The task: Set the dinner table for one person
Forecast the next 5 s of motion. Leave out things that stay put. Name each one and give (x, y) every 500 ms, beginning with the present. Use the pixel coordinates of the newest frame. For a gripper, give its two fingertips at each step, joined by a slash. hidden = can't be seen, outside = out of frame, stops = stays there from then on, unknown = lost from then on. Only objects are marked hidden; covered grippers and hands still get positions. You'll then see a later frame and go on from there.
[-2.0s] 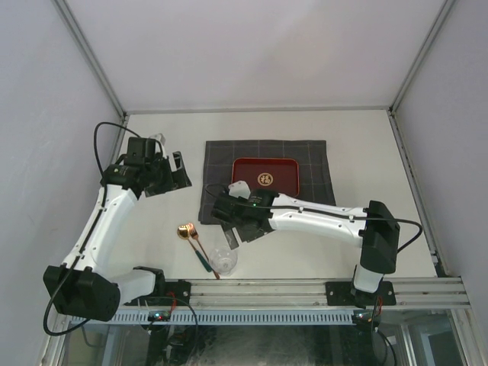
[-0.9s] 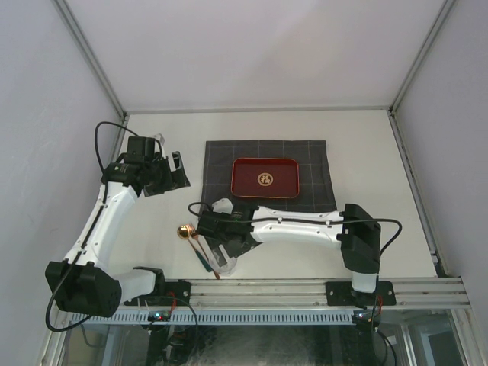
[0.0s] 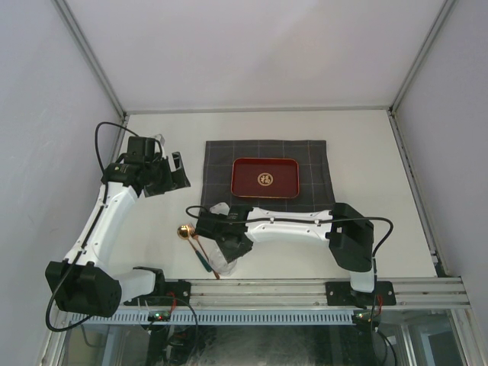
clear glass cup: (223, 262) (223, 264) (229, 251) (244, 214) (276, 166) (292, 148) (309, 141) (308, 144) (308, 147) stops
robot's left gripper: (165, 190)/(188, 184) (165, 190)/(188, 184) (168, 192)/(189, 186) (170, 192)/(190, 186) (171, 193)/(190, 187) (173, 187)/(191, 182) (174, 184)/(191, 178) stops
robot's right gripper: (234, 257)/(241, 253) (236, 255)/(237, 255) (242, 244)/(243, 244) (256, 210)/(257, 210) (294, 166)/(295, 166) (305, 148)/(306, 148) (320, 141)/(320, 142) (320, 144)/(321, 144) (321, 148)/(321, 148) stops

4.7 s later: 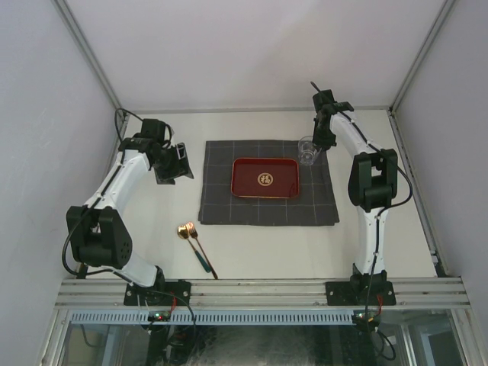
robot's left gripper: (175, 182)/(192, 177) (175, 182)/(192, 176) (175, 180)/(192, 175) (176, 180)/(193, 175) (168, 177)/(192, 170) (162, 178)/(188, 171) (154, 170)/(179, 163) (164, 180)/(188, 173) (163, 193)/(187, 185) (163, 204)/(187, 197) (163, 206)/(186, 198)
robot's right gripper: (321, 151)/(322, 151) (321, 151)/(322, 151) (320, 151)/(325, 152) (313, 152)/(326, 153) (297, 140)/(325, 140) (286, 155)/(315, 152) (283, 152)/(313, 148) (271, 158)/(301, 152) (249, 181)/(277, 172) (240, 201)/(267, 191) (225, 218)/(250, 206)

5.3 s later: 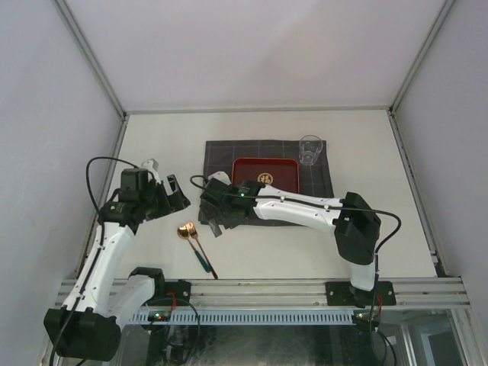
robot's left gripper: (166, 210)/(188, 202) (156, 203)/(180, 194) (162, 205)/(183, 197) (174, 222)/(194, 215) (185, 234)/(205, 227) (193, 237)/(211, 230) (196, 241)/(212, 234) (198, 243)/(213, 235) (199, 243)/(213, 236) (198, 244)/(212, 237) (197, 245)/(210, 238)
robot's right gripper: (218, 230)/(241, 217) (207, 242)/(228, 228) (210, 241)/(231, 228) (221, 226)/(243, 215) (242, 187)/(267, 181) (243, 189)/(266, 182) (247, 196)/(270, 189) (250, 192)/(272, 186) (253, 193)/(274, 187) stops

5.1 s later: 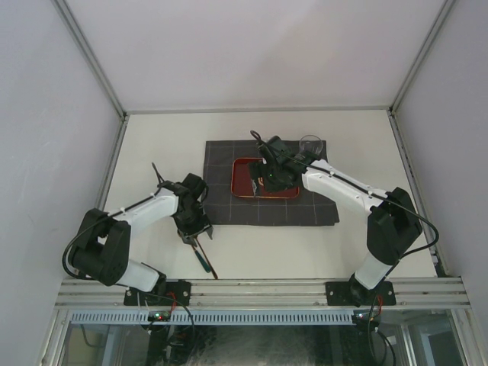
copper fork: (201, 247) (201, 247) (206, 246) (207, 236) (208, 223) (208, 208) (211, 192) (216, 188) (218, 187) (219, 181) (219, 182)
robot's left gripper: (197, 245)/(210, 238) (199, 248)/(210, 242) (206, 246)/(206, 246) (204, 241)/(204, 241) (207, 226)/(207, 226) (210, 203)/(210, 203) (209, 189)/(209, 189) (218, 185)/(218, 185) (218, 184)/(218, 184) (219, 176)/(219, 176) (219, 179)/(219, 179)
robot's right gripper: (256, 192)/(277, 187) (258, 193)/(279, 189) (261, 194)/(279, 190) (262, 194)/(280, 190) (261, 194)/(279, 191) (266, 189)/(285, 186) (278, 180)/(296, 179) (285, 180)/(304, 180) (288, 179)/(307, 180) stops

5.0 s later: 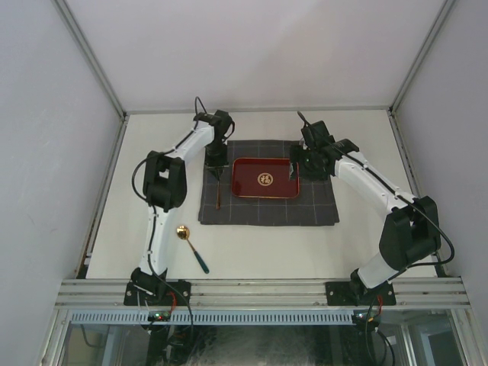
robot's left gripper: (219, 179)/(219, 179) (219, 181)/(219, 181) (208, 181)/(224, 181) (205, 177)/(223, 177) (199, 161)/(219, 159) (175, 162)/(195, 157) (149, 167)/(167, 158) (138, 178)/(157, 167) (138, 183)/(157, 173) stops
robot's right gripper: (291, 178)/(310, 179) (291, 178)/(310, 179) (291, 178)/(310, 179) (289, 179)/(308, 179) (266, 186)/(285, 184) (233, 214)/(250, 206) (216, 234)/(231, 222) (202, 262)/(216, 247) (201, 278)/(213, 262) (192, 274)/(203, 259) (196, 266)/(204, 255)

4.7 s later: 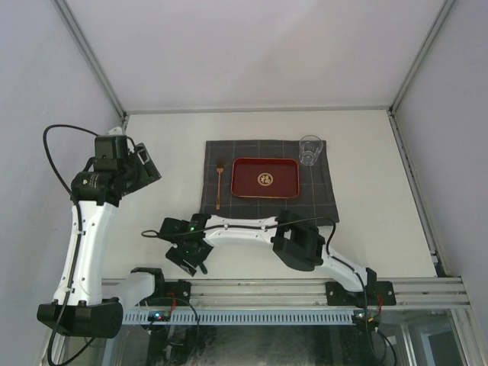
gold spoon with green handle: (191, 249) (191, 249) (185, 253) (192, 248) (202, 237) (222, 218) (250, 204) (277, 196) (305, 187) (309, 189) (311, 191)
robot's left gripper: (137, 183)/(157, 173) (138, 183)/(157, 173) (139, 183)/(158, 174) (140, 183)/(159, 175) (142, 183)/(160, 175) (145, 183)/(163, 175) (152, 184)/(168, 176) (155, 185)/(171, 177) (160, 185)/(174, 178) (164, 185)/(178, 179) (165, 185)/(179, 179)
robot's right gripper: (193, 272)/(204, 257) (197, 264)/(202, 257) (197, 263)/(197, 263) (201, 259)/(201, 258) (218, 245)/(218, 244) (232, 230)/(232, 230) (257, 210)/(258, 210) (284, 206)/(285, 206) (306, 199)/(307, 199) (312, 200)/(313, 200) (312, 202)/(312, 202)

